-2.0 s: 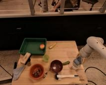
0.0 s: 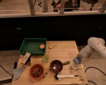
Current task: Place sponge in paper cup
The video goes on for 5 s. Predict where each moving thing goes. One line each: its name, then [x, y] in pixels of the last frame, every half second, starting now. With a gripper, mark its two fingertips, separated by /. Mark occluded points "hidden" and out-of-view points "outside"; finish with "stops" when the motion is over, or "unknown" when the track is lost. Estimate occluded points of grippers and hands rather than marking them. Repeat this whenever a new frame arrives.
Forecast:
white paper cup: [76, 65] [76, 65] [77, 65] [79, 63] [80, 61] [79, 59] [79, 59] [80, 60] [79, 60] stops
robot's right gripper: [81, 65]/[76, 58] [83, 67]/[76, 56] stops

